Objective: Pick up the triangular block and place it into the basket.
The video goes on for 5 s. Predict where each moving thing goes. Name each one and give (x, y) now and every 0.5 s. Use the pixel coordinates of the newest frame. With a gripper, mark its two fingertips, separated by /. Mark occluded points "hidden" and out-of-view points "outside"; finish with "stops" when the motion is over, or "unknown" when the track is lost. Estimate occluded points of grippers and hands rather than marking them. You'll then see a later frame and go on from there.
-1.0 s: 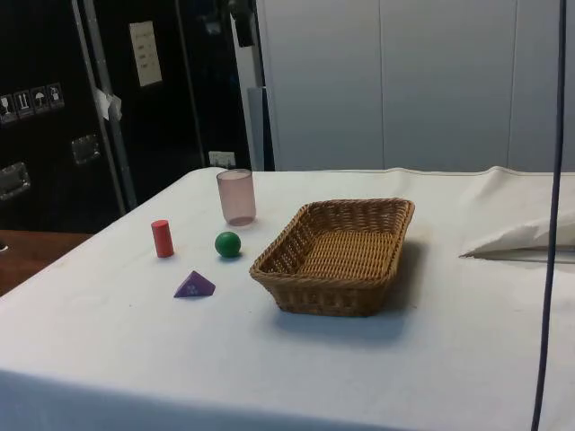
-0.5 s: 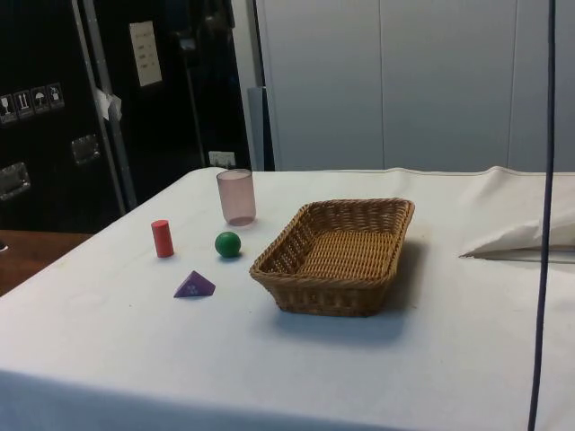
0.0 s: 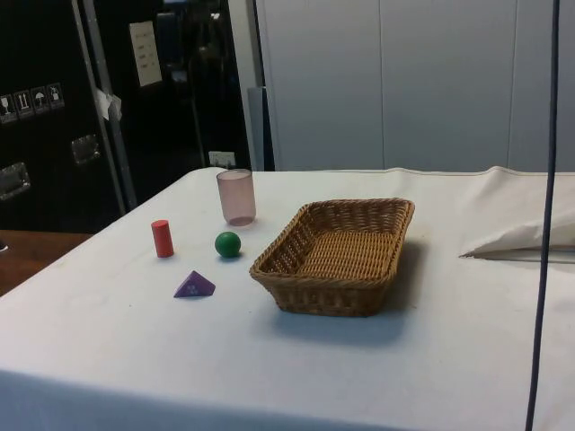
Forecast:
purple triangular block: (194, 286) (194, 286) (194, 286) (194, 286) (194, 286) (194, 286) (194, 286) (195, 285) (195, 274) (193, 249) (200, 221)
black robot gripper: (185, 101)/(219, 87) (172, 137)/(207, 121) (158, 173)/(193, 155) (158, 205)/(193, 185) (171, 233)/(198, 210) (183, 259)/(203, 233) (184, 281)/(204, 254) (188, 291)/(202, 270) (190, 283)/(199, 269) (187, 259)/(196, 245) (195, 230)/(203, 217)

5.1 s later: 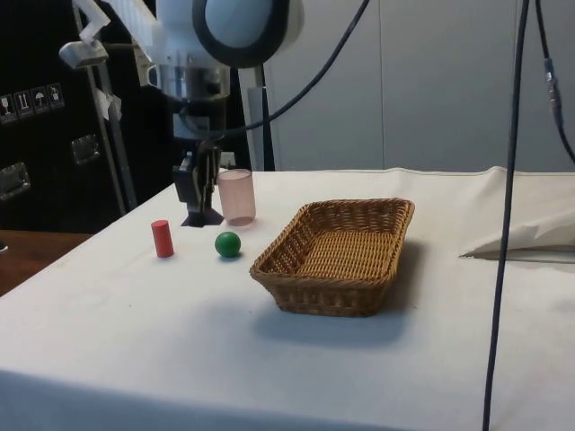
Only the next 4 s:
purple triangular block: (202, 215) (234, 214) (263, 211) (293, 217) (321, 239) (336, 249) (346, 249) (351, 249) (351, 249)
black robot gripper: (197, 224)/(205, 212) (228, 222)/(234, 210) (259, 220)/(264, 208) (289, 226)/(293, 213) (319, 248)/(322, 236) (333, 258)/(337, 243) (341, 259)/(345, 239) (336, 249)/(343, 227) (315, 223)/(326, 202)

